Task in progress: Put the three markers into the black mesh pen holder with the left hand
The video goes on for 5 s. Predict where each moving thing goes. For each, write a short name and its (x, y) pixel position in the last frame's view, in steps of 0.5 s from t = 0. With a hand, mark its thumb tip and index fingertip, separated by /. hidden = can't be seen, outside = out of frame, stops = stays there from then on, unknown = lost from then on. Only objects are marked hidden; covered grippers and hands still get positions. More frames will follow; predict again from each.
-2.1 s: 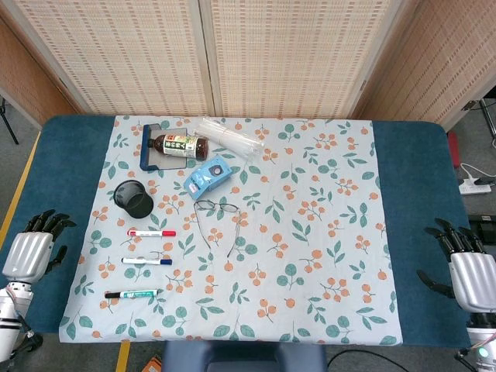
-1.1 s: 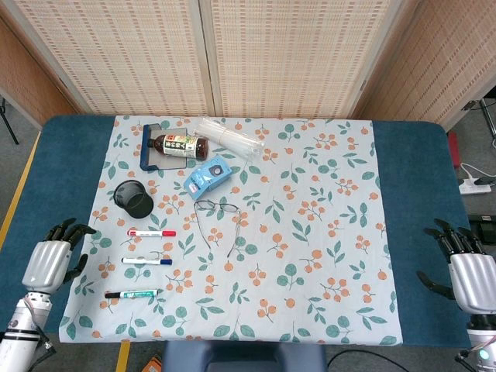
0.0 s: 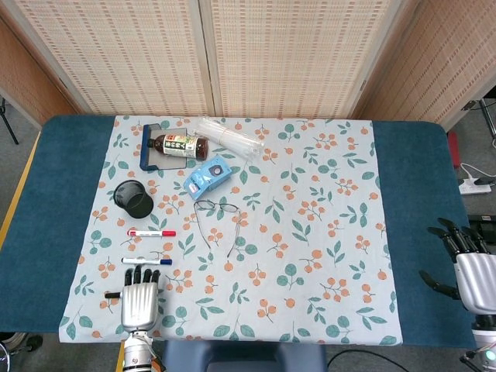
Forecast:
green marker with black cap: (132, 294) (132, 294) (132, 294) (131, 295) (130, 298) (126, 293) (101, 248) (119, 195) (135, 195) stops
left robot hand: (154, 298)/(157, 271) (153, 301)/(156, 278) (145, 300)/(148, 277) (140, 299)/(144, 281) (138, 299)/(141, 284) (134, 295)/(136, 280) (108, 250)/(112, 238) (119, 194)/(122, 182) (132, 204)/(140, 185) (135, 204)/(141, 186) (132, 204)/(140, 181)
right robot hand: (420, 271)/(428, 229) (420, 271)/(428, 229) (421, 271)/(428, 229) (420, 271)/(427, 229) (420, 272)/(427, 229) (421, 272)/(428, 229) (421, 271)/(429, 229) (425, 270)/(434, 228) (428, 270)/(438, 227) stops

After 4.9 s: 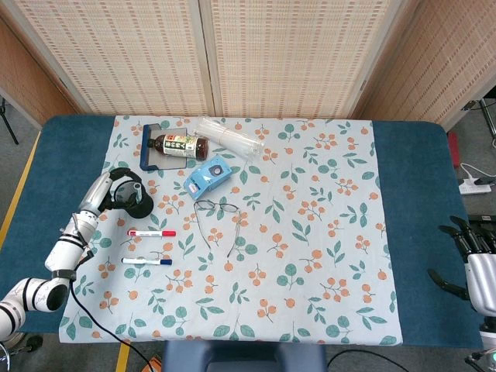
white marker with blue cap: (147, 261) (147, 261) (147, 261) (147, 261) (147, 261) (147, 261) (147, 261) (147, 263) (145, 264) (137, 254) (126, 220)
left robot hand: (133, 204)/(140, 184) (128, 212)/(138, 179) (130, 243)/(135, 216) (162, 279)/(168, 255) (161, 272)/(169, 249) (159, 269)/(165, 248) (158, 268)/(163, 248) (157, 266)/(161, 249) (155, 265)/(159, 251) (146, 255)/(151, 244) (131, 223)/(135, 213)

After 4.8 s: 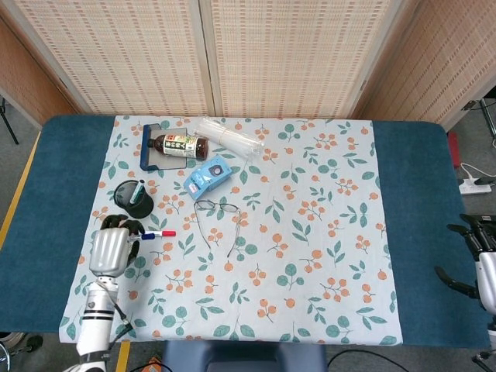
white marker with blue cap: (129, 239) (122, 193) (128, 190) (133, 190) (135, 192) stops
left robot hand: (137, 241)/(143, 232) (121, 195)/(124, 184) (125, 194)/(128, 179) (129, 194)/(133, 178) (131, 199)/(138, 170) (132, 208)/(139, 179) (151, 252)/(156, 230) (165, 255)/(170, 234) (170, 244)/(174, 223) (167, 240)/(171, 221) (162, 236)/(165, 222)

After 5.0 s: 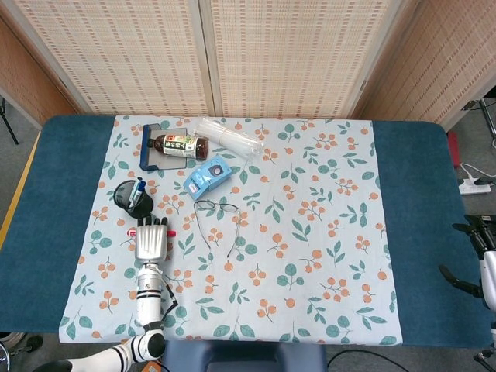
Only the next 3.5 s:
white marker with red cap: (152, 233) (149, 232) (145, 225) (136, 195) (133, 184) (138, 190) (142, 193) (142, 194)
left robot hand: (162, 236)/(165, 222) (160, 235)/(164, 223) (156, 230)/(162, 220) (141, 200)/(147, 189) (132, 186)/(136, 175) (132, 187)/(137, 164) (132, 207)/(142, 177) (98, 241)/(109, 208)
right robot hand: (440, 266)/(453, 226) (440, 265)/(453, 226) (438, 266)/(450, 227) (437, 266)/(449, 227) (437, 266)/(449, 226) (437, 266)/(449, 226) (435, 266)/(447, 226) (432, 268)/(443, 228)

